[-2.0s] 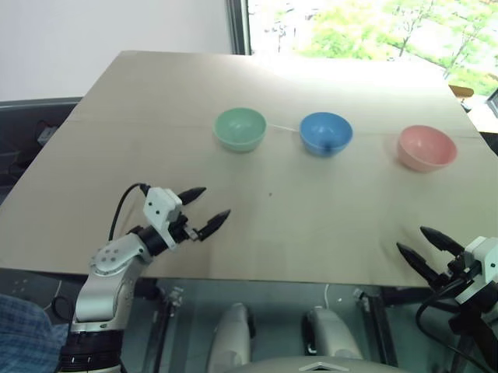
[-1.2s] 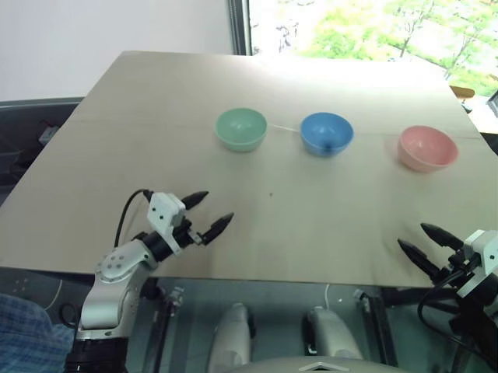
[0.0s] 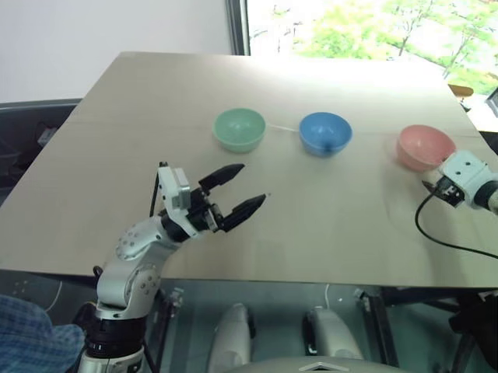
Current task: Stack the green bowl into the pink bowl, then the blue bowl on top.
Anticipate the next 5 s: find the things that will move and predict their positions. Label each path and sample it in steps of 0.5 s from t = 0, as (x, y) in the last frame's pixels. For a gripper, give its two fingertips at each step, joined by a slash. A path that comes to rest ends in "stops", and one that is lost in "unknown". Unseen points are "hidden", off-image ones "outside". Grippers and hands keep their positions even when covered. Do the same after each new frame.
pink bowl: (427, 148) (428, 148) (418, 145) (326, 172) (303, 190) stops
green bowl: (241, 129) (241, 129) (241, 129) (241, 129) (241, 129) (241, 129) (241, 129) (242, 129) (245, 129) (247, 127) (276, 122)
left gripper: (244, 165)/(266, 195) (250, 166)/(272, 198) (248, 168)/(271, 200) (249, 170)/(270, 202) (250, 172)/(270, 204) (234, 152)/(258, 178) (225, 126)/(245, 148) (239, 134)/(255, 159) (249, 140)/(260, 163) (255, 146)/(263, 153) (277, 146)/(284, 155)
right gripper: (442, 162)/(422, 181) (431, 162)/(418, 179) (417, 166)/(410, 176) (331, 198)/(327, 207) (308, 205)/(317, 231) (358, 152)/(342, 192) (428, 155)/(401, 180) (430, 156)/(402, 185) (430, 156)/(400, 187) (428, 161)/(399, 190) (426, 164)/(398, 194)

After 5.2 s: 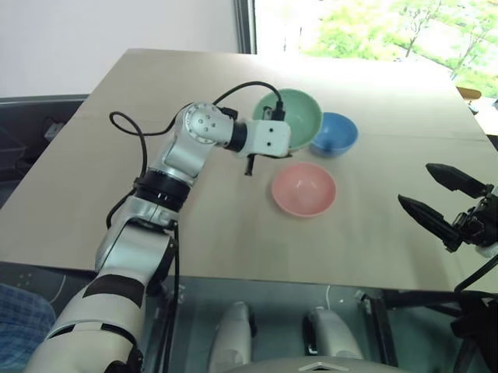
green bowl: (288, 120) (303, 171) (303, 187) stops
blue bowl: (327, 134) (327, 134) (327, 134) (327, 134) (327, 134) (326, 133) (330, 122) (331, 113) (314, 156) (304, 183) (304, 183)
left gripper: (286, 147)/(293, 155) (304, 179)/(298, 199) (289, 159)/(288, 188) (250, 132)/(266, 160) (219, 134)/(242, 156) (206, 145)/(233, 164) (208, 145)/(235, 165) (218, 143)/(243, 166) (230, 145)/(250, 171) (235, 153)/(252, 181) (229, 170)/(248, 195)
right gripper: (426, 165)/(398, 195) (423, 166)/(395, 196) (412, 166)/(386, 196) (390, 157)/(370, 187) (359, 140)/(348, 172) (334, 138)/(330, 162) (330, 139)/(327, 148) (328, 137)/(326, 146) (320, 167)/(322, 183) (330, 171)/(328, 192) (367, 169)/(354, 187)

